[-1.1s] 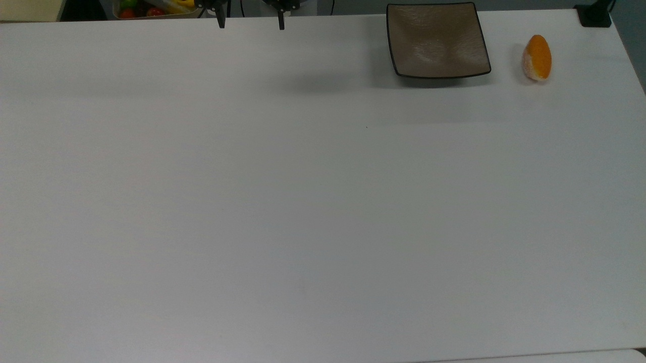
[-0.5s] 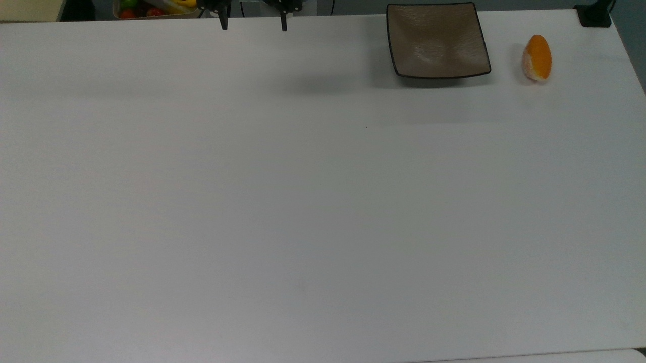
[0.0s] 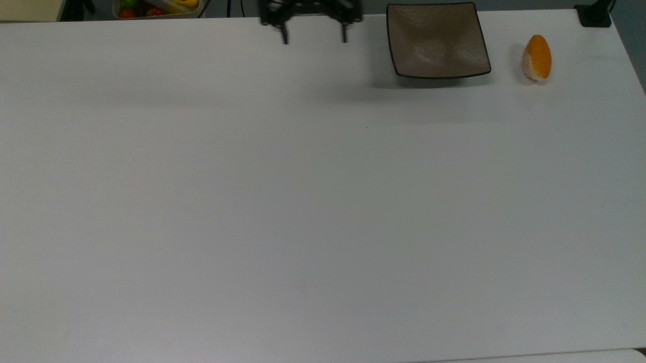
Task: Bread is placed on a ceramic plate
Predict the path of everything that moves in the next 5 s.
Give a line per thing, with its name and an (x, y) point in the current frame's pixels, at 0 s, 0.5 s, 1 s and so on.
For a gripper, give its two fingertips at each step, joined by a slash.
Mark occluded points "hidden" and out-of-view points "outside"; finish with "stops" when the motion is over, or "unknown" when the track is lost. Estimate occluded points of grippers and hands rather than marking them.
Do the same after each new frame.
bread roll: (537, 58) (537, 58) (537, 58) (537, 58) (537, 58) (538, 58) (544, 56) (522, 39) (467, 35) (446, 50) (430, 44)
gripper: (292, 40)/(345, 38) (413, 34)/(466, 29) (490, 44)/(536, 39) (511, 43)/(551, 37) (525, 52)/(563, 44) (526, 61)/(558, 55) (546, 57)/(561, 53) (511, 41)/(526, 40) (459, 31)/(478, 29) (450, 28)/(484, 25) (429, 27)/(471, 25)

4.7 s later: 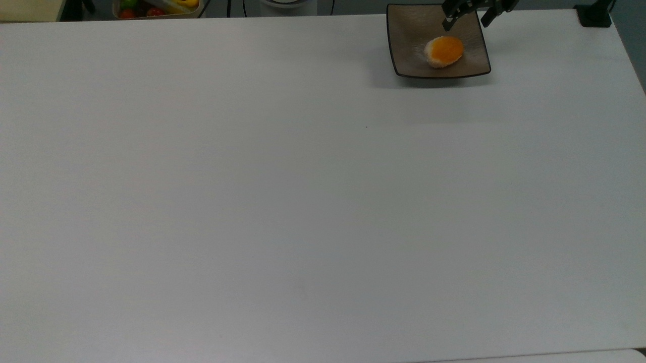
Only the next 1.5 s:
bread roll: (443, 51) (421, 39) stops
gripper: (447, 28)/(483, 25) (391, 31)/(436, 29) (279, 45)/(330, 47) (235, 41)/(287, 45)

